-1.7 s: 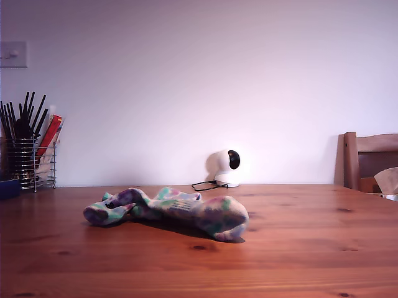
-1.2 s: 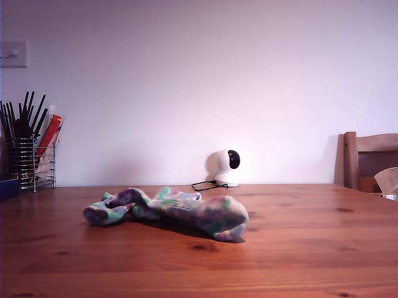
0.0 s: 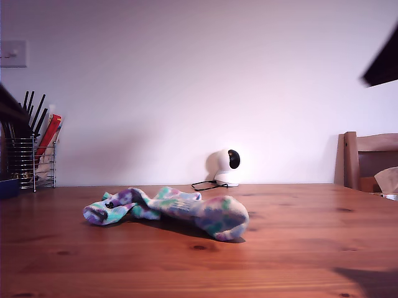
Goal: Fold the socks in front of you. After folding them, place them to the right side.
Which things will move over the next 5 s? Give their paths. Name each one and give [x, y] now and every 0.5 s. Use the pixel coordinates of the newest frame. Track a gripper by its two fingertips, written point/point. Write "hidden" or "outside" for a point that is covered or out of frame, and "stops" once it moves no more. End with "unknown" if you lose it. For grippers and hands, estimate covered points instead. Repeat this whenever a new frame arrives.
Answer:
tie-dye sock: [171, 212] [171, 212] [171, 212] [171, 212] [171, 212] [167, 203] [161, 177] [154, 146] [158, 139] [163, 144] [170, 153]
robot's left gripper: [47, 135]/[48, 135] [91, 160]/[91, 160] [93, 167]/[93, 167] [93, 167]/[93, 167] [93, 167]/[93, 167] [88, 168]/[88, 168] [94, 184]/[94, 184] [124, 181]/[124, 181] [124, 204]/[124, 204] [122, 229]/[122, 229] [104, 241]/[104, 241]
robot's right gripper: [334, 91]/[334, 91] [262, 164]/[274, 164] [224, 181]/[237, 178] [215, 199]/[228, 196] [208, 206]/[216, 204] [208, 194]/[208, 194] [196, 150]/[197, 150] [167, 54]/[168, 55] [172, 61]/[173, 62] [176, 64]/[177, 64] [204, 76]/[205, 76]

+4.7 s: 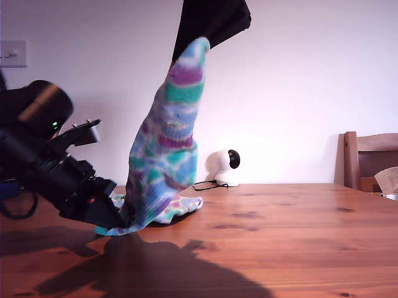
tie-dye sock: [164, 145] [183, 181] [201, 226] [198, 227] [196, 227] [193, 226] [192, 223] [186, 225] stops
robot's left gripper: [120, 231]/[120, 231] [99, 244]/[99, 244] [89, 253]/[89, 253] [83, 255]/[84, 255] [83, 254]/[84, 254] [83, 254]/[84, 254] [83, 254]/[83, 254] [83, 254]/[83, 254] [82, 255]/[82, 255] [82, 255]/[82, 255] [86, 254]/[86, 254]
robot's right gripper: [175, 63]/[176, 64] [234, 86]/[235, 86] [252, 94]/[261, 95] [249, 132]/[258, 136] [267, 191]/[276, 193] [273, 224]/[278, 224] [270, 216]/[271, 216] [270, 229]/[272, 228] [266, 220]/[273, 217] [258, 199]/[266, 199] [249, 199]/[249, 199]

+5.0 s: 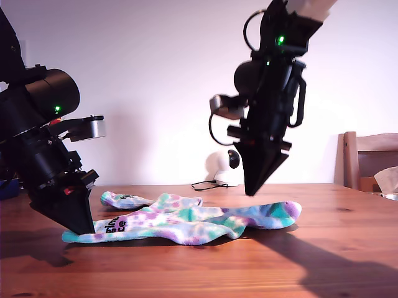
tie-dye sock: [183, 224] [183, 225] [178, 225] [173, 225] [168, 225] [164, 226] [163, 226] [163, 226] [165, 226] [165, 228] [130, 235]
robot's left gripper: [86, 254]/[86, 254] [90, 250]/[90, 250] [87, 247]/[87, 247] [74, 245]/[84, 241] [71, 231]/[92, 220] [49, 229]/[72, 220] [44, 224]/[67, 217] [50, 221]/[73, 214] [58, 239]/[78, 232] [69, 237]/[70, 236] [20, 244]/[21, 244]
robot's right gripper: [249, 199]/[249, 199] [250, 228]/[251, 228] [246, 226]/[247, 226] [243, 225]/[243, 225] [242, 225]/[242, 225] [238, 223]/[238, 223] [235, 222]/[236, 222] [235, 222]/[235, 222] [234, 222]/[235, 222] [234, 222]/[235, 222] [217, 229]/[218, 229]

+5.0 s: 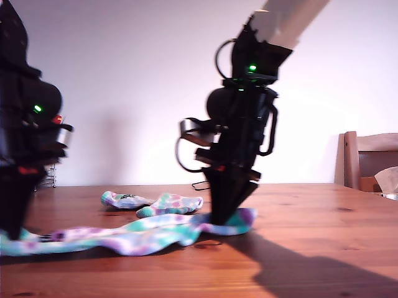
tie-dye sock: [130, 235] [112, 231] [104, 229] [95, 226] [85, 224] [84, 217] [84, 210] [83, 206] [83, 206] [80, 207] [69, 209]
robot's left gripper: [20, 244]/[21, 244] outside outside outside [10, 141]/[11, 141] [52, 126]/[53, 126] [60, 133]/[61, 133] stops
robot's right gripper: [217, 229]/[218, 229] [208, 213]/[208, 213] [200, 208]/[201, 208] [195, 223]/[196, 223] [167, 227]/[167, 227] [130, 232]/[130, 232] [124, 234]/[125, 234] [148, 225]/[149, 225] [163, 205]/[163, 205] [173, 227]/[174, 227] [151, 236]/[152, 235]

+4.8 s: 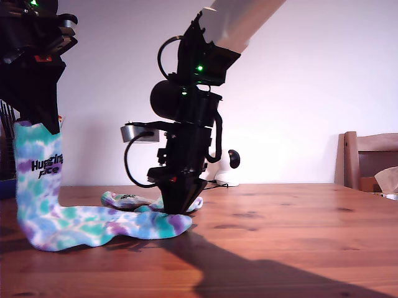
tie-dye sock: [75, 207] [58, 212] [42, 217] [45, 214] [58, 216] [73, 216] [82, 215] [78, 213] [87, 216] [96, 219] [99, 226]
robot's left gripper: [56, 135]/[57, 134] [61, 132]/[61, 132] [63, 129]/[64, 128] [67, 128]/[68, 128] [72, 128]/[73, 127] [90, 126]/[91, 125] [89, 126]/[90, 125] [109, 120]/[110, 119] [119, 125]/[120, 124] [135, 162]/[136, 161] [140, 189]/[142, 187]
robot's right gripper: [166, 231]/[167, 231] [126, 245]/[127, 245] [108, 249]/[109, 249] [119, 243]/[119, 243] [135, 226]/[135, 226] [163, 231]/[164, 231] [169, 259]/[169, 259] [146, 254]/[147, 254] [145, 254]/[145, 254] [151, 252]/[151, 252] [151, 247]/[152, 247]

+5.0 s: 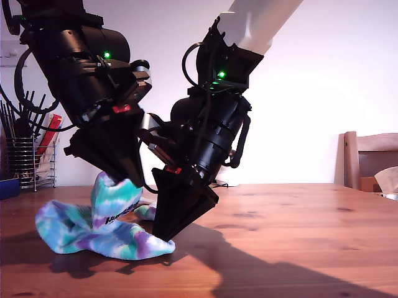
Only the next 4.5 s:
tie-dye sock: [99, 226] [99, 221] [112, 216] [111, 217] [110, 215] [113, 238] stops
robot's left gripper: [140, 189]/[142, 187] [136, 178]/[150, 165] [146, 136]/[150, 132] [136, 146]/[158, 119] [139, 124]/[163, 98] [132, 128]/[160, 110] [96, 136]/[120, 129] [75, 190]/[96, 182] [99, 201]/[100, 200] [103, 239]/[104, 239]
robot's right gripper: [151, 247]/[152, 247] [150, 246]/[150, 246] [151, 245]/[151, 245] [150, 244]/[150, 244] [146, 242]/[147, 242] [143, 239]/[144, 239] [144, 240]/[145, 240] [147, 238]/[147, 238] [146, 196]/[147, 197] [145, 203]/[145, 203]

